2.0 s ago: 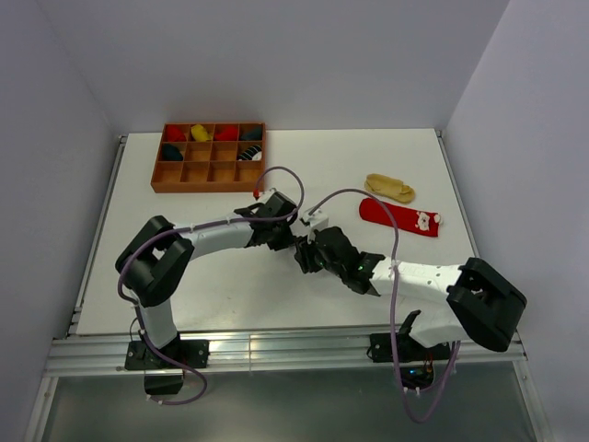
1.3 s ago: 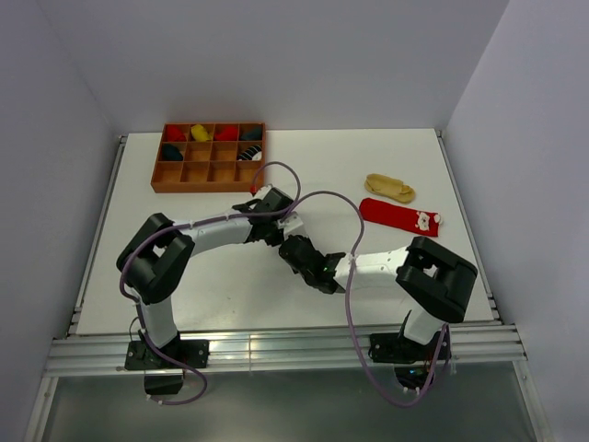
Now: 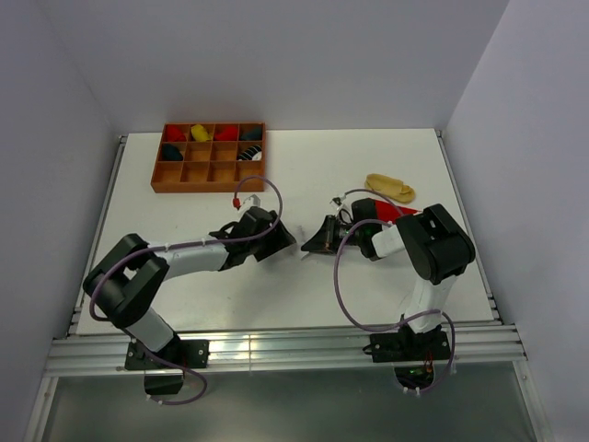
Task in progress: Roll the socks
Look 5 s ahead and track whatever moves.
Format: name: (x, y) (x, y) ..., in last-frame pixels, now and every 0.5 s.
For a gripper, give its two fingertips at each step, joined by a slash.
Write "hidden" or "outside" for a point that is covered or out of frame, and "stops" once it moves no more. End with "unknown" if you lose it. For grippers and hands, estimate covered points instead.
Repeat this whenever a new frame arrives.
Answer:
white sock: (294, 243) (295, 244) (298, 245) (292, 242) (275, 229) (230, 158) (196, 148) (170, 165) (170, 173) stops
robot's left gripper: (276, 249)/(294, 239) (289, 243)/(306, 234) (301, 237)/(307, 235) (298, 236)/(302, 234) (269, 218)/(275, 216) (218, 138)/(223, 134) (185, 140)/(189, 136) (156, 159)/(160, 155) (161, 168)/(165, 164) (164, 171)/(168, 167) (165, 177)/(169, 173)
robot's right gripper: (303, 249)/(303, 249) (306, 250)/(306, 250) (307, 250)/(307, 250) (319, 242)/(327, 245) (354, 207)/(376, 211) (365, 204)/(392, 210) (356, 205)/(383, 211) (352, 205)/(378, 210) (350, 206)/(375, 211) stops

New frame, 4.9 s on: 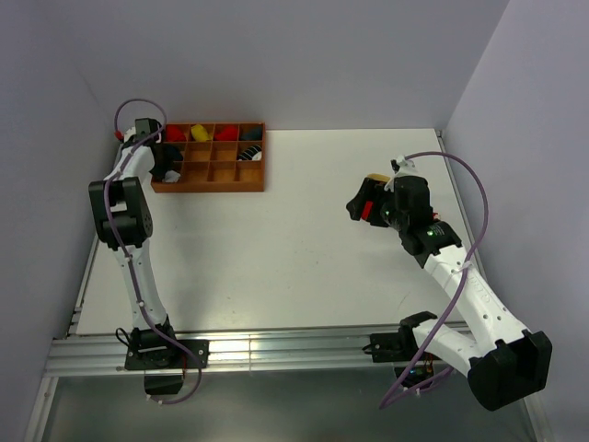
red sock with white figure: (399, 217) (399, 217) (399, 217) (399, 217) (399, 217) (399, 217) (399, 217) (399, 217) (388, 220) (303, 242) (281, 249)
robot's left gripper: (165, 175)/(169, 171) (166, 177)/(170, 173) (165, 179)/(174, 170) (160, 181)/(175, 167) (162, 175)/(170, 167) (174, 182)/(180, 177) (158, 173)/(174, 157) (137, 188)/(166, 167) (168, 218)/(199, 208) (181, 217)/(210, 209) (219, 228)/(244, 219)
robot's right gripper: (349, 205)/(373, 209) (348, 207)/(372, 211) (348, 207)/(372, 211) (348, 209)/(372, 212) (347, 210)/(370, 214) (346, 211)/(370, 214) (363, 191)/(391, 201) (386, 204)/(408, 219) (380, 211)/(401, 224) (291, 234)/(315, 240) (317, 215)/(339, 219)

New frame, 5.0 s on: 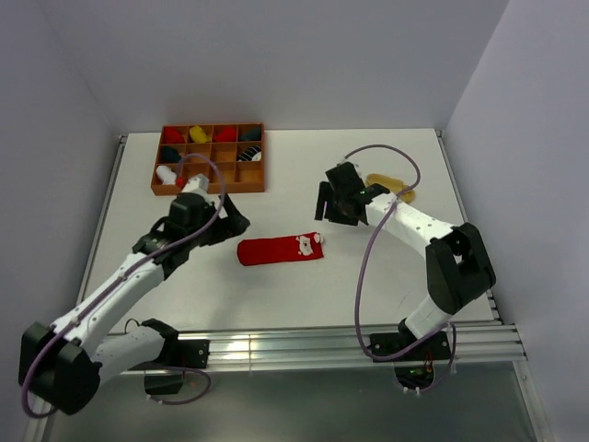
red sock with white figure: (280, 250) (280, 250) (282, 243) (274, 240) (274, 238) (274, 236) (273, 235) (272, 235) (269, 236) (267, 238) (264, 239)
robot's left gripper: (222, 231)/(248, 222) (242, 246)/(266, 235) (249, 226)/(272, 217) (256, 222)/(284, 220) (291, 241)/(314, 251) (301, 248)/(319, 257) (303, 248)/(313, 253) (310, 254)/(310, 254) (300, 251)/(300, 251) stops
robot's right gripper: (318, 218)/(339, 221) (310, 237)/(323, 237) (311, 251)/(321, 253) (318, 231)/(336, 235) (362, 236)/(378, 245) (364, 240)/(379, 249) (361, 241)/(375, 251) (359, 238)/(372, 246) (337, 242)/(348, 247) (308, 239)/(313, 242) (301, 242)/(306, 244)

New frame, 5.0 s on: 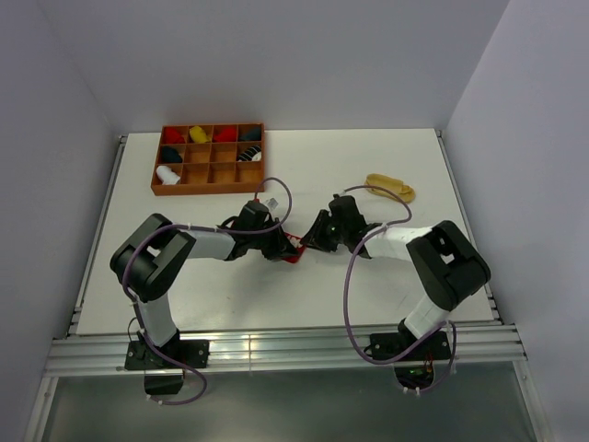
robot's right gripper: (301, 241)/(306, 244) (296, 237)/(299, 239) (303, 227)/(307, 229) (307, 249)/(310, 251) (303, 247)/(306, 248) (300, 243)/(304, 246) (292, 235)/(299, 238) (297, 238)/(306, 241) (301, 243)/(306, 245) (296, 241)/(301, 242) (294, 242)/(294, 242)

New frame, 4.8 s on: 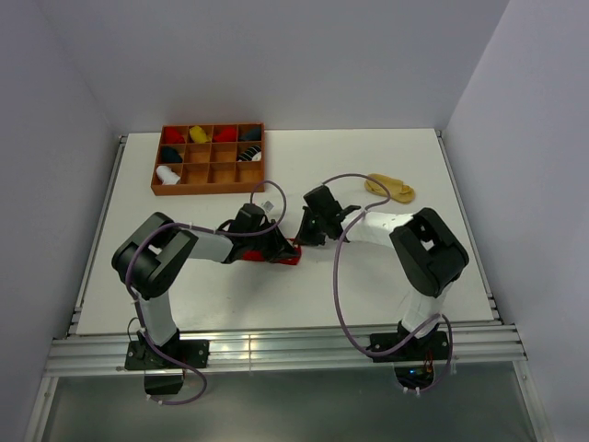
red sock with white figure: (260, 249) (254, 245) (254, 244) (253, 244) (252, 244) (251, 244) stops
robot's left gripper: (298, 255)/(298, 255) (275, 253)/(285, 249) (286, 254)/(295, 254) (283, 253)/(285, 253) (281, 251)/(282, 251) (282, 251)/(282, 250) (275, 253)/(279, 252) (278, 250)/(288, 252) (283, 249)/(290, 252) (280, 247)/(287, 249) (278, 249)/(283, 251)
robot's right gripper: (295, 243)/(296, 243) (290, 240)/(290, 240) (288, 240)/(288, 240) (288, 240)/(288, 240) (286, 239)/(286, 239) stops

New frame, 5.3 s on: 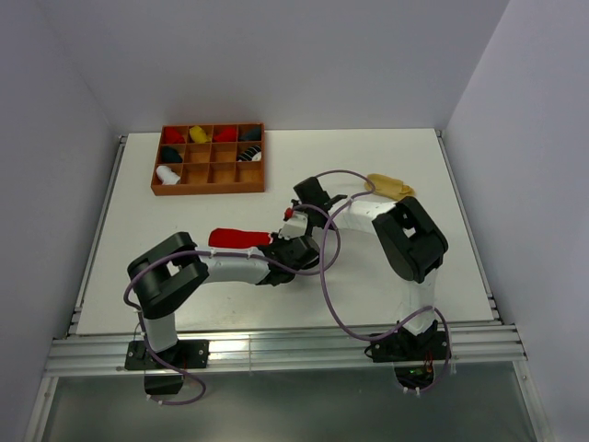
red sock with white figure: (248, 242) (243, 242) (238, 242) (236, 244) (235, 246) (240, 242) stops
robot's left gripper: (281, 250)/(282, 250) (270, 249)/(270, 249) (270, 249)/(270, 249) (268, 253)/(268, 253) (268, 253)/(268, 253) (255, 254)/(269, 250) (274, 257)/(286, 261) (276, 250)/(284, 254) (281, 252)/(287, 256) (275, 251)/(282, 254) (271, 252)/(280, 256)

